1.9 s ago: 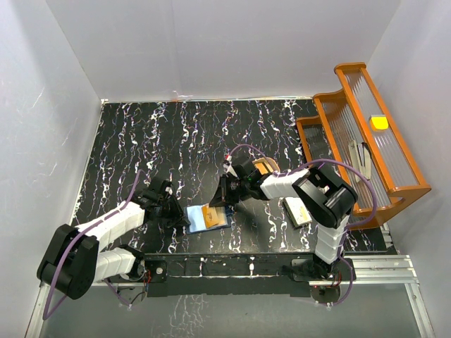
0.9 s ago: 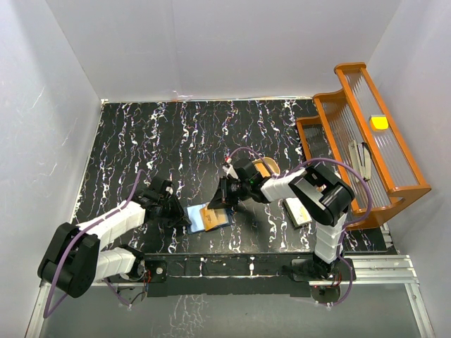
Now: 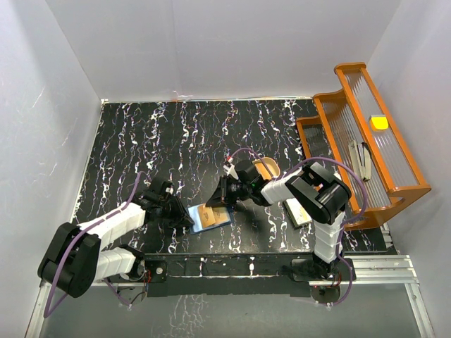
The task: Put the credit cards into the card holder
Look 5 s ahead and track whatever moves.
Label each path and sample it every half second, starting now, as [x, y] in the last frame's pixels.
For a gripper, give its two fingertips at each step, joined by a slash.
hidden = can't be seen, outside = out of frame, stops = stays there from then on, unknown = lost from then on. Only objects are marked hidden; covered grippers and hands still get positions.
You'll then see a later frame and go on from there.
orange credit card: [207, 215] [207, 215] [208, 215] [208, 215] [205, 217] [203, 218] [202, 218] [201, 219] [200, 220] stops
robot's left gripper: [192, 224]/[193, 222] [192, 223]/[194, 222] [188, 224]/[192, 222] [186, 224]/[193, 219] [189, 221]/[196, 217] [189, 221]/[196, 216] [186, 220]/[193, 215] [182, 218]/[190, 212] [183, 218]/[192, 213] stops
robot's right gripper: [206, 205]/[207, 205] [206, 205]/[208, 206] [211, 201]/[217, 202] [207, 208]/[215, 208] [201, 210]/[209, 210] [200, 213]/[207, 213] [201, 211]/[210, 212] [198, 214]/[208, 214] [195, 214]/[205, 215] [195, 209]/[205, 209] [194, 211]/[203, 211]

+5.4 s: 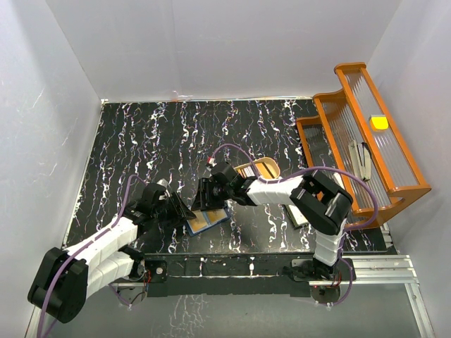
blue card holder: [207, 217] [207, 216] [207, 215] [207, 215] [207, 215] [205, 217] [200, 220] [196, 222] [199, 221] [202, 218] [203, 217]
orange credit card: [197, 220] [197, 220] [197, 219] [197, 219] [196, 219] [194, 220] [190, 223] [185, 226] [189, 223] [192, 220] [196, 218]
robot's left gripper: [187, 221]/[194, 216] [184, 221]/[193, 215] [184, 222]/[194, 215] [183, 221]/[193, 213] [182, 221]/[192, 213] [183, 220]/[193, 212] [176, 207]/[187, 197] [163, 213]/[179, 200] [164, 217]/[180, 203] [179, 219]/[192, 204] [187, 216]/[195, 200]
robot's right gripper: [192, 209]/[200, 209] [211, 202]/[221, 197] [223, 204]/[227, 193] [227, 209]/[226, 197] [226, 211]/[224, 199] [225, 211]/[224, 203] [220, 213]/[220, 209] [214, 213]/[215, 210] [215, 209]/[217, 207] [221, 210]/[224, 209] [221, 213]/[224, 212]

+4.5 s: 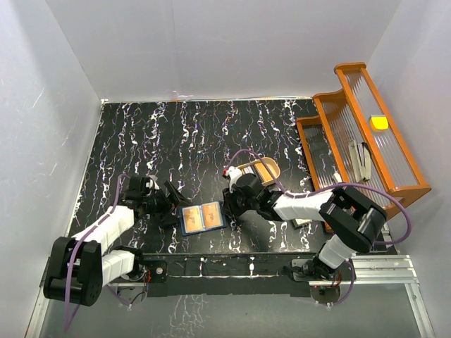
orange credit card: [192, 220] [196, 218] [200, 216] [205, 210] hidden hidden hidden hidden hidden hidden hidden
robot's left gripper: [179, 219]/[191, 204] [187, 216]/[195, 200] [192, 209]/[198, 193] [192, 211]/[198, 195] [193, 206]/[197, 190] [173, 199]/[188, 185] [167, 220]/[184, 205] [180, 218]/[193, 201] [189, 206]/[197, 191] [197, 212]/[202, 204] [200, 211]/[206, 205]

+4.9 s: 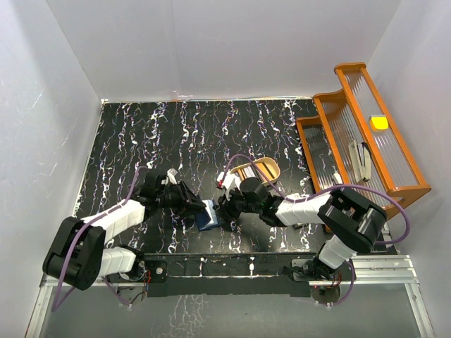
robot's left gripper: [201, 210]/[205, 205] [199, 213]/[209, 204] [203, 211]/[206, 209] [202, 210]/[204, 208] [201, 209]/[204, 207] [209, 200]/[210, 199] [207, 204]/[208, 204] stops
robot's right gripper: [215, 211]/[218, 206] [219, 211]/[222, 205] [218, 203]/[223, 198] [219, 199]/[225, 198] [217, 203]/[223, 203] [218, 204]/[224, 204] [218, 204]/[227, 204] [214, 207]/[220, 207] [213, 209]/[218, 209] stops

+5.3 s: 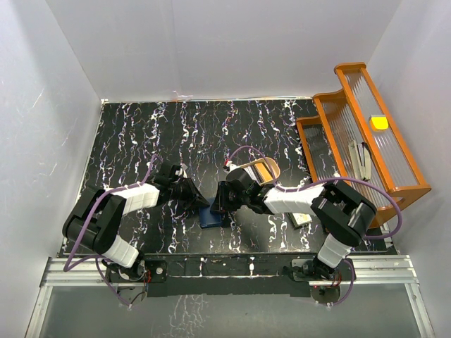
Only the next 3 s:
robot's left gripper: [207, 205]/[208, 204] [207, 205]/[208, 204] [207, 202]/[208, 202] [207, 203]/[208, 202] [207, 203]/[208, 202] [193, 200]/[199, 195] [172, 169]/[193, 158]
robot's right gripper: [211, 209]/[214, 208] [213, 209]/[215, 209] [209, 209]/[211, 209] [210, 208]/[211, 208] [210, 209]/[212, 209] [217, 204]/[223, 203] [220, 176]/[246, 173]

